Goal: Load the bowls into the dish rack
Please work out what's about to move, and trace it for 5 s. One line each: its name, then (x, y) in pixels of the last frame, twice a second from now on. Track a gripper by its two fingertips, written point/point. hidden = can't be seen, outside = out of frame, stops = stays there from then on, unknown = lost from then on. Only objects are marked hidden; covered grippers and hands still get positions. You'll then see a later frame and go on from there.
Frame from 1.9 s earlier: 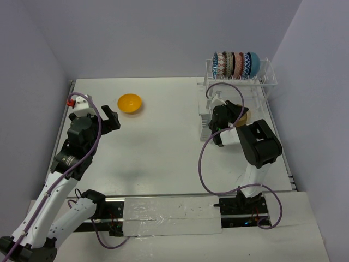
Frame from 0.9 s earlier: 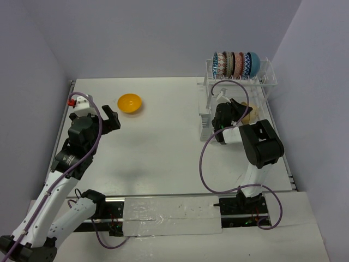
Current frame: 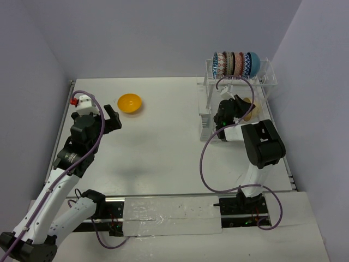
orange bowl: (129, 103) (129, 103) (129, 103) (129, 103) (129, 103) (129, 103) (129, 103) (129, 103) (129, 103) (130, 104) (137, 105)
beige patterned bowl: (250, 109) (247, 109) (245, 109) (241, 109) (239, 110) (238, 113) stops
robot's left gripper: (97, 118)/(118, 113) (98, 118)/(118, 113) (98, 118)/(118, 113) (97, 118)/(118, 113) (97, 118)/(117, 113) (98, 118)/(118, 113) (110, 123)/(128, 117) (111, 116)/(126, 107) (114, 110)/(124, 104) (120, 107)/(121, 107) (131, 105)/(131, 105)
robot's right gripper: (254, 106)/(254, 105) (248, 106)/(248, 106) (246, 106)/(246, 106) (238, 107)/(240, 106) (230, 115)/(233, 112) (227, 111)/(234, 108) (231, 109)/(252, 111) (233, 118)/(254, 121) (230, 120)/(250, 122) (229, 121)/(249, 122) (218, 121)/(237, 120)

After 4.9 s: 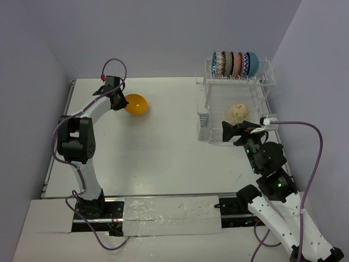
orange bowl: (135, 104) (150, 109) (164, 114) (176, 118) (181, 119) (205, 114) (226, 112) (232, 117) (238, 115) (244, 110) hidden
robot's left gripper: (125, 106)/(125, 106) (153, 102)/(153, 102) (163, 109)/(163, 109) (166, 111)/(166, 111) (164, 111)/(169, 113) (145, 101)/(163, 103) (117, 111)/(135, 108) (111, 112)/(130, 109) stops
robot's right gripper: (223, 121)/(242, 121) (202, 119)/(217, 116) (184, 120)/(196, 117) (186, 117)/(191, 116) (192, 117)/(192, 116) (216, 112)/(216, 112) (240, 116)/(240, 116) (244, 123)/(244, 123) (248, 122)/(248, 122) (262, 112)/(262, 112) (261, 106)/(261, 106)

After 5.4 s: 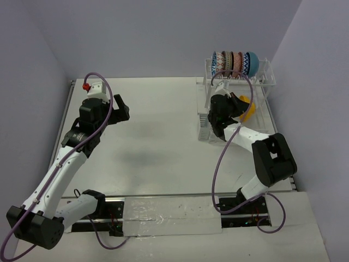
orange bowl: (246, 108) (242, 111) (238, 113) (234, 115) (229, 116) (225, 120) stops
robot's left gripper: (109, 111)/(128, 108) (109, 111)/(128, 108) (108, 111)/(127, 108) (107, 111)/(127, 107) (107, 111)/(126, 107) (107, 111)/(126, 107) (107, 111)/(126, 107) (97, 106)/(117, 101) (76, 111)/(98, 104) (74, 117)/(96, 109) (76, 118)/(97, 110)
robot's right gripper: (250, 105)/(250, 105) (244, 108)/(244, 108) (241, 110)/(241, 110) (232, 111)/(233, 110) (222, 117)/(226, 114) (213, 117)/(223, 110) (214, 108)/(231, 102) (260, 110)/(286, 114) (262, 122)/(286, 128) (261, 122)/(285, 127) (264, 122)/(288, 128)

